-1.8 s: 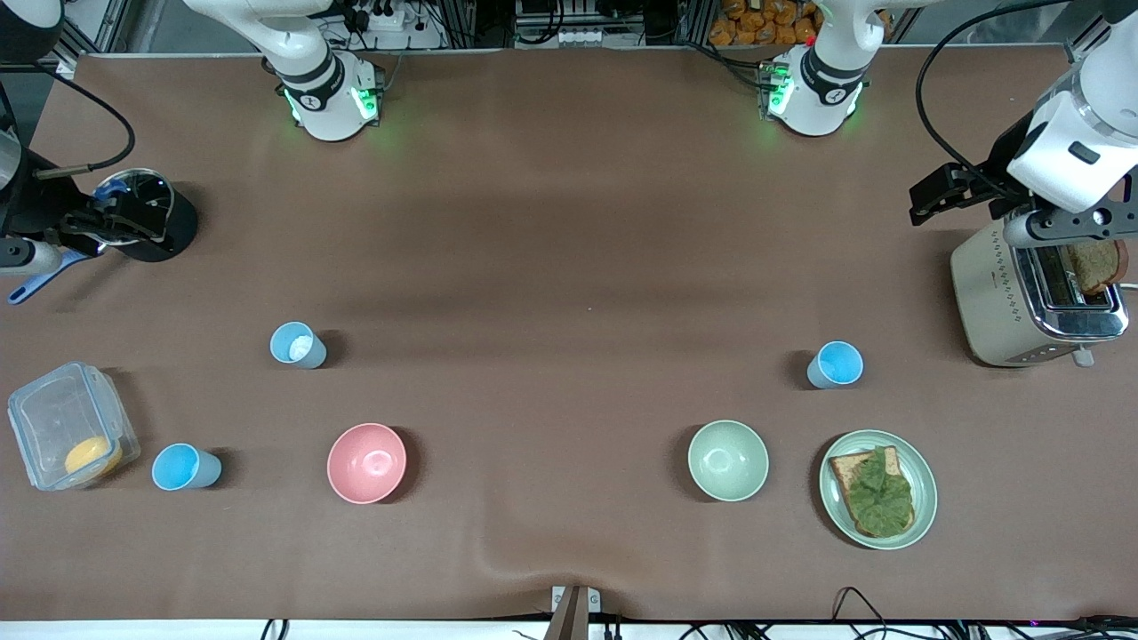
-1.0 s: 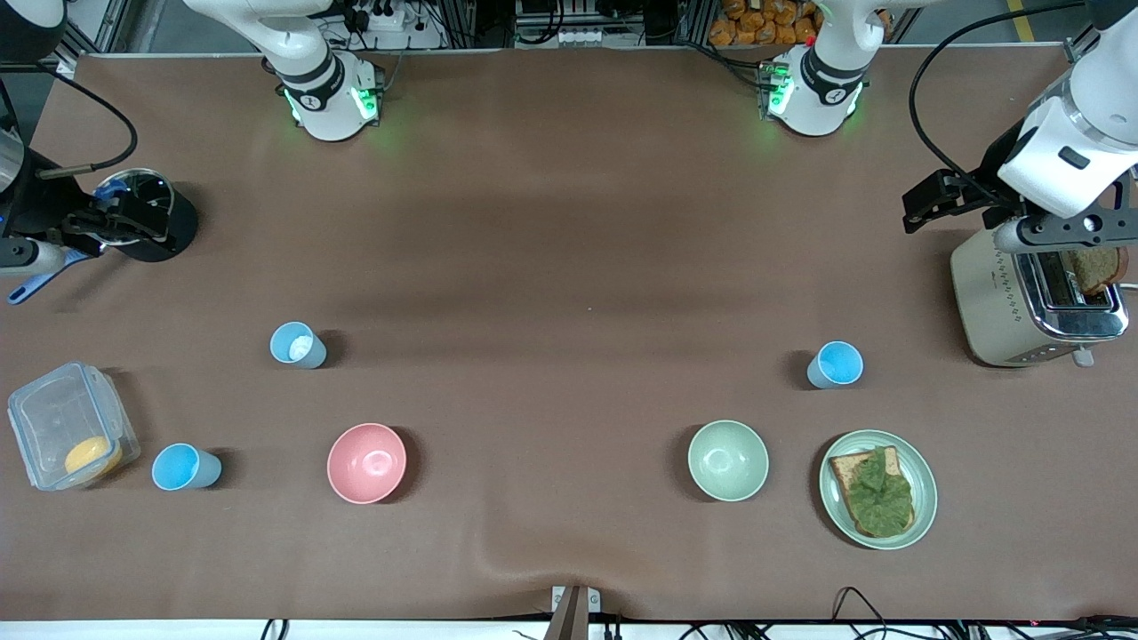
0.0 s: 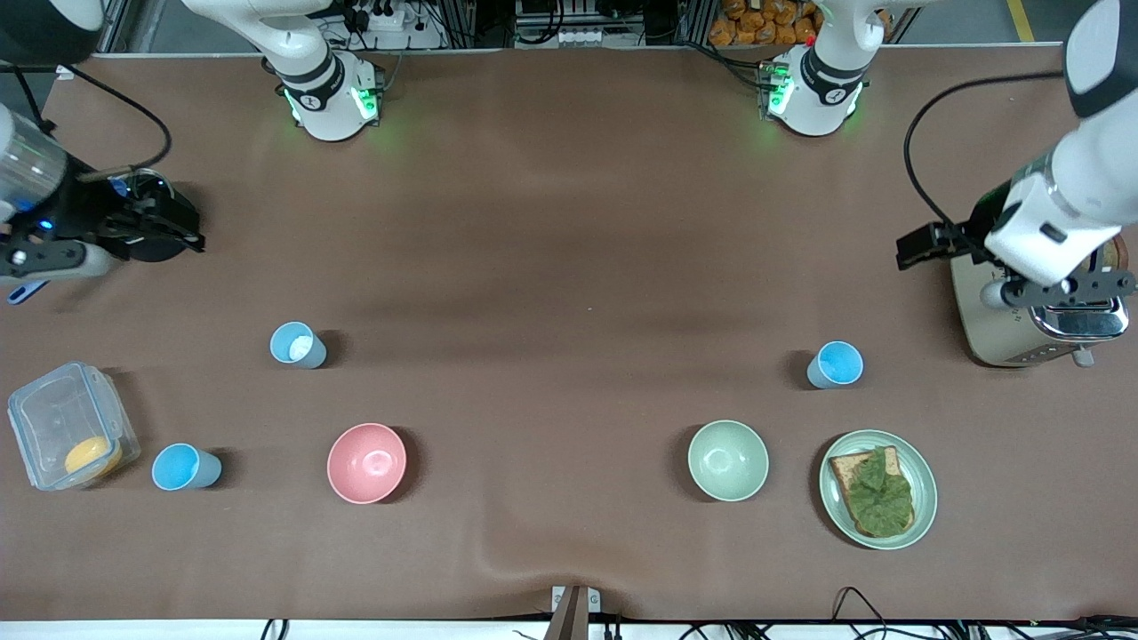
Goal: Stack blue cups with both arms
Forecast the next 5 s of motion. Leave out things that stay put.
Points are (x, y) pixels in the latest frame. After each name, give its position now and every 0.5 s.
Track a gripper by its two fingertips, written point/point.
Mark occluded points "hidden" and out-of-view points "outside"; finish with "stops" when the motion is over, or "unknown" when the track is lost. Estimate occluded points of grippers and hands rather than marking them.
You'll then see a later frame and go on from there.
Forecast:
pale blue cup: (297, 345) (297, 345) (297, 345) (297, 345) (297, 345) (301, 345) (321, 335) (440, 312) hidden hidden hidden
robot's left gripper: (902, 264)/(970, 257) (885, 284)/(947, 277) (858, 310)/(913, 302) (848, 333)/(898, 325) (844, 345)/(891, 337) (841, 361)/(886, 353) (832, 366)/(877, 357) (839, 366)/(861, 362) (848, 364)/(849, 364) stops
robot's right gripper: (132, 254)/(201, 246) (248, 302)/(307, 290) (269, 338)/(320, 332) (287, 330)/(333, 326) (308, 334)/(328, 333) (314, 342)/(316, 342) (334, 324)/(337, 324) (459, 282)/(462, 282) (570, 272)/(573, 273) (586, 281)/(588, 282) (578, 275)/(611, 287)

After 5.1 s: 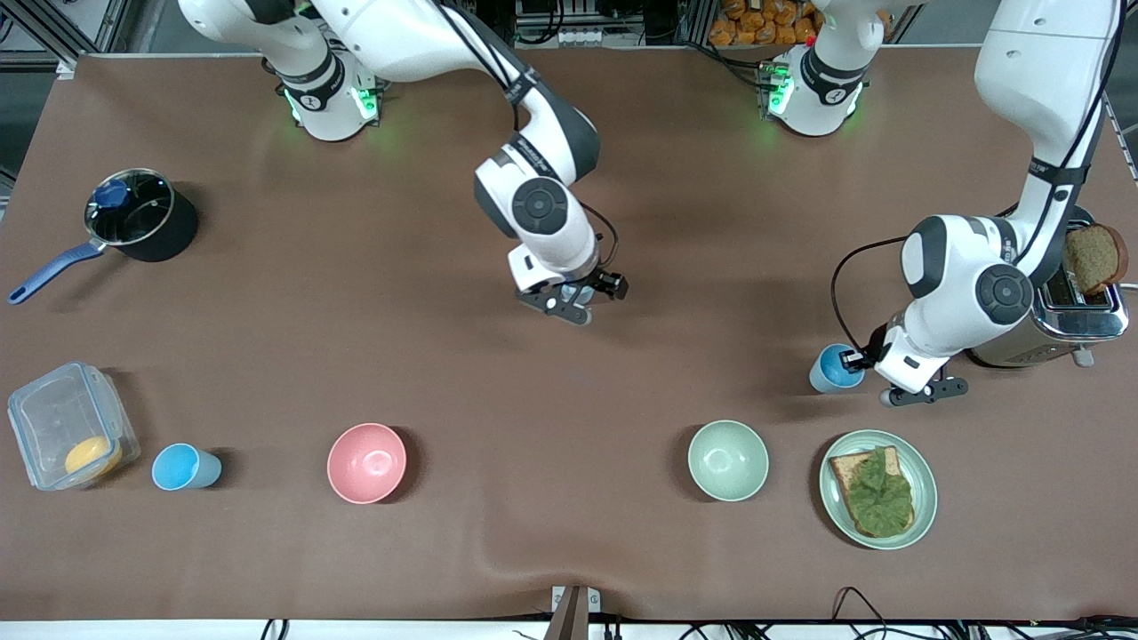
bright blue cup: (836, 368) (800, 354) (691, 298) (607, 253) (584, 269) (580, 270) (580, 270) (586, 279) stops
robot's left gripper: (851, 368)/(853, 368) (817, 355)/(819, 355) (700, 295)/(702, 295) (625, 252)/(626, 251) (608, 261)/(609, 261) (594, 265)/(596, 265) (593, 265)/(595, 265) (603, 278)/(605, 277) (596, 303)/(629, 297) (734, 339)/(793, 320) (856, 310)/(922, 296)
robot's right gripper: (572, 278)/(611, 293) (466, 298)/(518, 306) (317, 312)/(371, 306) (169, 279)/(235, 270) (111, 256)/(180, 252) (111, 253)/(181, 249) stops

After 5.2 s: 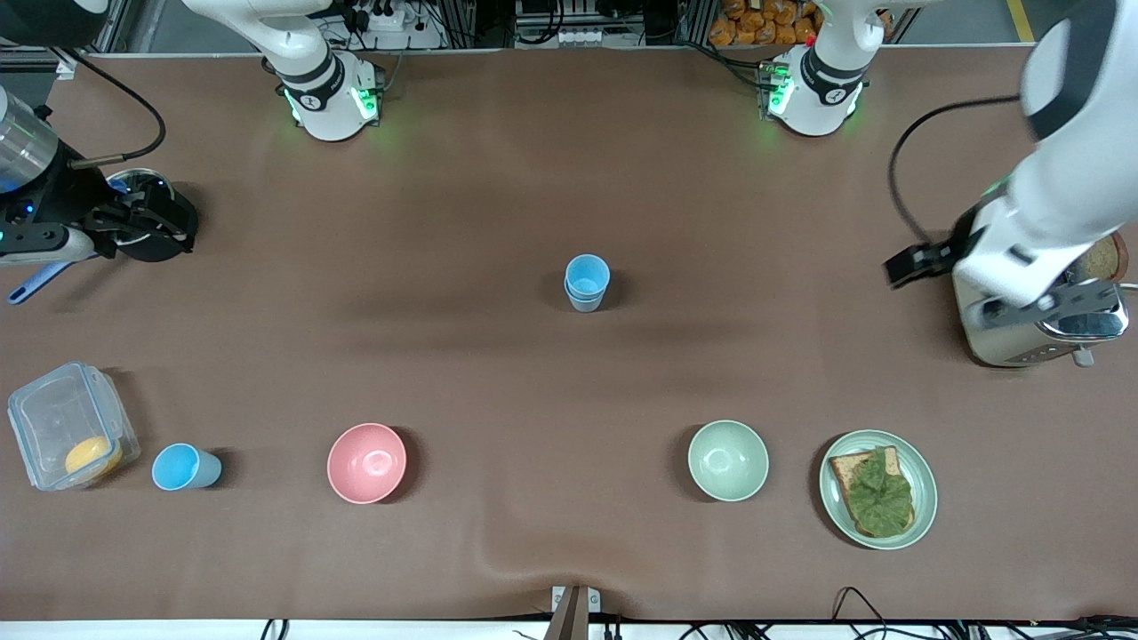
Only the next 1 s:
robot's left gripper: (895, 283)/(965, 270) (973, 221)/(1047, 207) (978, 191)/(1055, 184)

